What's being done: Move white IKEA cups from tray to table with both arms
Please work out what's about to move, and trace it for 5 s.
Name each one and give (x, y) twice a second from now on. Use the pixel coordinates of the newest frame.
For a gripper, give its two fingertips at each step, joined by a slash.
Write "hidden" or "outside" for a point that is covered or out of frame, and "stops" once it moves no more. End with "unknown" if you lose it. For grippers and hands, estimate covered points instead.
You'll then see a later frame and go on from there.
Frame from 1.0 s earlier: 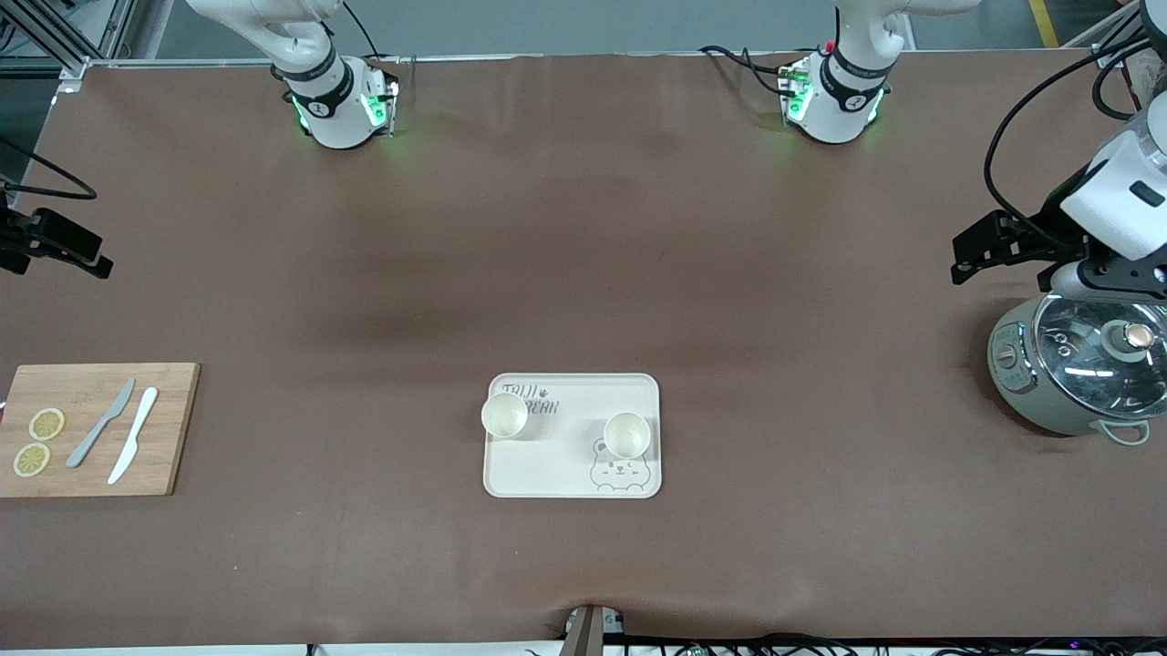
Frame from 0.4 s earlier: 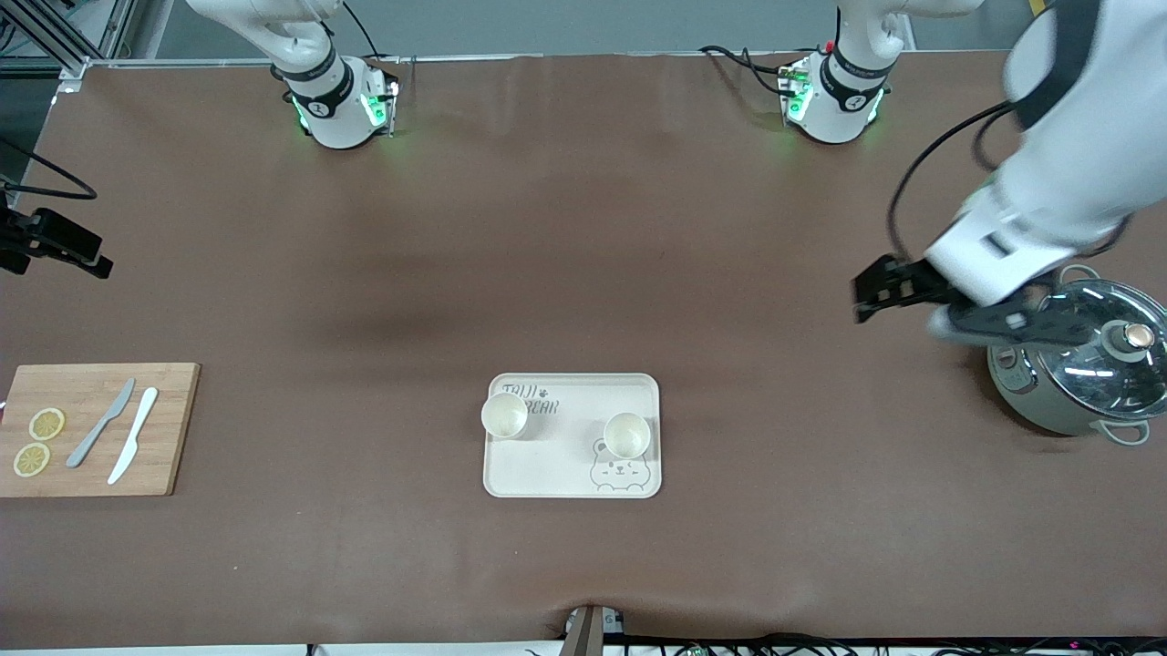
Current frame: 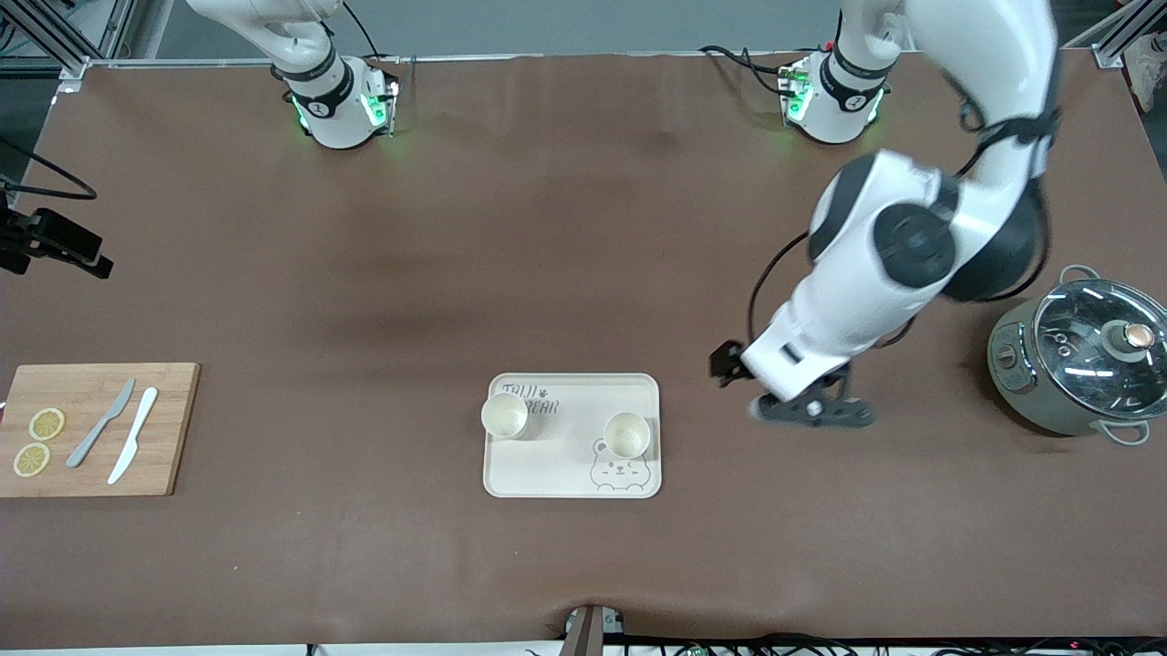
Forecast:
white cup: (627, 436) (627, 436) (627, 436) (627, 436) (627, 436) (621, 434) (618, 430) (691, 404) (824, 371) (847, 357) (886, 341)
robot's left gripper: (725, 381)/(788, 386) (670, 431)/(728, 428) (629, 435)/(681, 432) (621, 435)/(673, 433) (619, 434)/(670, 433) (624, 431)/(644, 430) (634, 432)/(635, 432) (703, 405)/(705, 405) (848, 375)/(850, 375) (864, 364)/(865, 364) (907, 348)/(909, 348)
robot's right gripper: (31, 268)/(107, 271) (32, 268)/(108, 272) (57, 287)/(129, 290) (137, 342)/(202, 342) (231, 393)/(285, 402) (326, 422)/(377, 434) (407, 431)/(455, 448) (445, 423)/(493, 440) (454, 419)/(501, 433) (455, 417)/(502, 431) (441, 415)/(490, 427)

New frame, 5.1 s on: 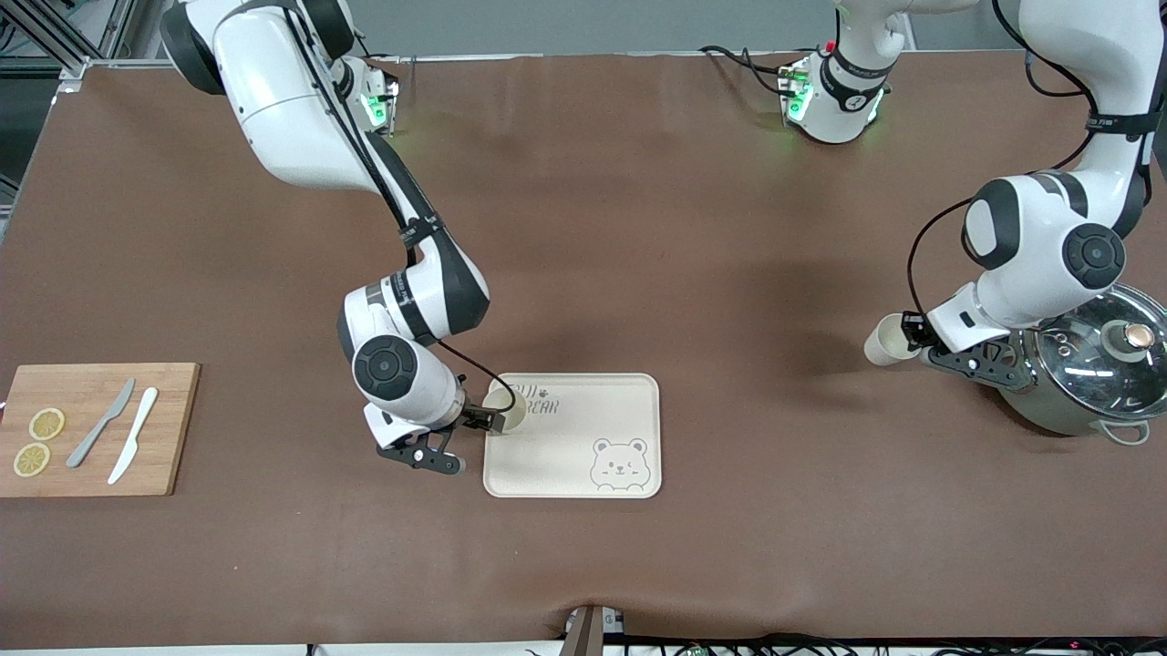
white cup: (892, 339) (875, 342) (863, 352) stops
white cup: (503, 408) (505, 403) (504, 403) (451, 422) (398, 440) (346, 458) (312, 461) (285, 463) stops
robot's left gripper: (910, 348)/(912, 348) (889, 351)/(891, 351) (878, 361)/(879, 361) (859, 359)/(886, 369) (853, 356)/(901, 374) (869, 356)/(919, 375) (886, 373)/(946, 385) (833, 365)/(894, 368) (868, 332)/(937, 339) (879, 318)/(951, 327) (877, 316)/(949, 324)
robot's right gripper: (442, 413)/(491, 425) (460, 403)/(508, 412) (479, 407)/(492, 410) (478, 414)/(479, 415) (404, 438)/(405, 438) (318, 458)/(319, 458) (254, 469)/(255, 468) (261, 463)/(263, 463) (244, 463)/(277, 460) (212, 464)/(266, 459) (159, 433)/(220, 428)

